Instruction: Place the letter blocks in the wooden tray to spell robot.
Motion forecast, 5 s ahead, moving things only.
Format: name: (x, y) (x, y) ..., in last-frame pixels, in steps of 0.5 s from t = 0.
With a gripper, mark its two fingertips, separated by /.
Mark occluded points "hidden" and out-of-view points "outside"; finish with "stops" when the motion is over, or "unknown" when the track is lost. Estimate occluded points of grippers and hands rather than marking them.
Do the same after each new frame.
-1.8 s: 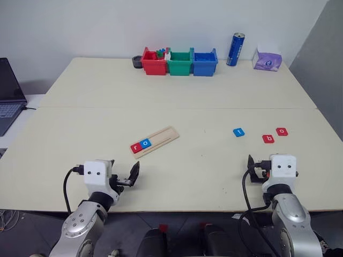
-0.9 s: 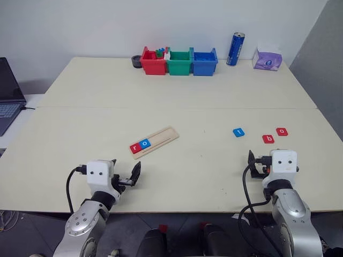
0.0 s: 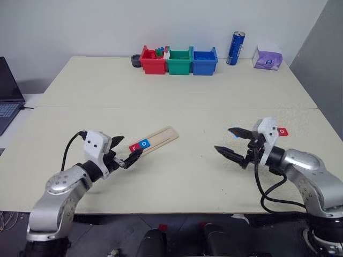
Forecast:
wooden tray: (155, 142) (155, 142) (155, 142) (155, 142) (156, 141) (169, 155) (175, 167) (174, 170) stops
red letter r block: (136, 148) (136, 148) (136, 148) (136, 147) (136, 146) (148, 156) (153, 165) stops
blue letter o block: (145, 143) (145, 143) (144, 143) (145, 143) (146, 142) (158, 155) (164, 165) stops
left gripper: (124, 137)/(144, 148) (131, 134)/(144, 148) (137, 137)/(147, 152) (139, 137)/(147, 152) (140, 138)/(148, 153) (154, 148)/(157, 166) (161, 157)/(161, 177) (161, 159)/(160, 180) (160, 156)/(158, 177) (159, 152)/(156, 174) (158, 144)/(154, 168)
right gripper: (214, 146)/(228, 129) (203, 152)/(212, 133) (200, 150)/(209, 131) (200, 149)/(209, 130) (200, 147)/(210, 128) (202, 149)/(211, 130) stops

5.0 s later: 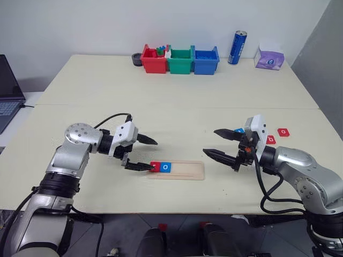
red letter b block: (269, 139) (269, 139) (269, 139) (269, 139) (266, 141) (248, 147) (226, 157) (225, 163) stops
left gripper: (158, 144)/(154, 168) (187, 135)/(191, 158) (206, 131)/(215, 155) (209, 135)/(218, 158) (206, 138)/(214, 162) (196, 147)/(200, 173) (185, 157)/(187, 185) (185, 157)/(187, 185) (186, 152)/(188, 180) stops
right gripper: (203, 149)/(213, 131) (240, 142)/(260, 132) (262, 138)/(286, 134) (262, 139)/(280, 137) (260, 142)/(273, 139) (243, 149)/(255, 147) (221, 159)/(233, 157) (216, 161)/(233, 158) (214, 159)/(229, 146) (215, 170)/(222, 150) (218, 174)/(222, 158)

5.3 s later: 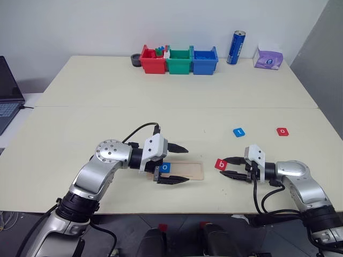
red letter b block: (221, 164) (214, 161) (178, 162) (176, 168) stops
left gripper: (189, 152)/(190, 179) (186, 153)/(186, 180) (154, 155)/(152, 182) (155, 152)/(154, 178) (157, 152)/(155, 178) (158, 152)/(157, 178) (159, 151)/(157, 178) (164, 148)/(164, 175) (169, 145)/(170, 172) (180, 140)/(183, 166) (211, 126)/(220, 150)
right gripper: (220, 172)/(223, 160) (215, 167)/(218, 156) (179, 169)/(181, 156) (176, 175)/(178, 163) (175, 172)/(176, 161) (177, 173)/(178, 161) (175, 173)/(176, 162) (186, 166)/(191, 152) (197, 159)/(206, 143) (218, 149)/(232, 134) (277, 133)/(300, 130)

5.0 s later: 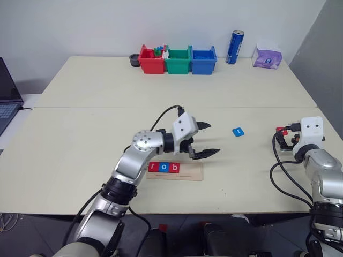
red letter o block: (282, 132) (282, 132) (284, 131) (263, 145) (235, 162) (228, 166) (227, 167) (227, 168) (226, 167) (218, 164) (192, 158)
left gripper: (211, 126)/(220, 150) (228, 124)/(237, 148) (230, 124)/(239, 148) (216, 134)/(223, 159) (199, 146)/(203, 173) (197, 148)/(201, 176) (198, 146)/(202, 174) (199, 146)/(202, 173) (199, 147)/(202, 173) (193, 147)/(196, 174) (168, 151)/(168, 177)
right gripper: (277, 133)/(300, 130) (273, 132)/(294, 129) (276, 131)/(291, 129) (256, 145)/(269, 143) (229, 162)/(242, 160) (222, 168)/(234, 161) (222, 172)/(231, 156) (221, 176)/(227, 155) (224, 178)/(229, 160) (218, 170)/(221, 159) (192, 164)/(195, 152)

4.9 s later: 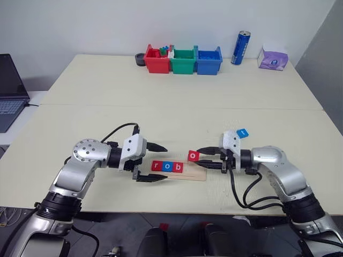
red letter o block: (193, 156) (186, 165) stops
left gripper: (168, 151)/(168, 177) (169, 150)/(169, 177) (171, 151)/(171, 177) (171, 151)/(171, 178) (173, 151)/(173, 177) (175, 151)/(174, 177) (182, 144)/(184, 170) (192, 133)/(198, 158) (202, 123)/(210, 147) stops
right gripper: (193, 162)/(197, 150) (188, 171)/(190, 160) (187, 174)/(189, 163) (188, 173)/(189, 162) (187, 174)/(190, 159) (187, 176)/(191, 156) (203, 162)/(211, 143) (222, 144)/(237, 131) (235, 130)/(256, 121) (228, 134)/(249, 125) (235, 136)/(246, 129)

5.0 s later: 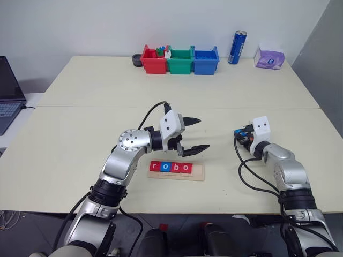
blue letter t block: (240, 132) (229, 160) (225, 169) (222, 170) (222, 170) (222, 170) (220, 171) (207, 158) (198, 168) stops
left gripper: (202, 121)/(210, 145) (195, 140)/(199, 168) (196, 142)/(199, 170) (197, 142)/(200, 170) (196, 143)/(199, 170) (196, 141)/(199, 169) (197, 140)/(199, 168) (178, 152)/(178, 179) (174, 153)/(173, 180) stops
right gripper: (235, 136)/(246, 129) (223, 162)/(235, 155) (218, 171)/(230, 164) (215, 147)/(236, 137) (216, 173)/(222, 150) (217, 181)/(218, 161) (219, 177)/(220, 165) (206, 165)/(207, 153) (197, 174)/(197, 162) stops

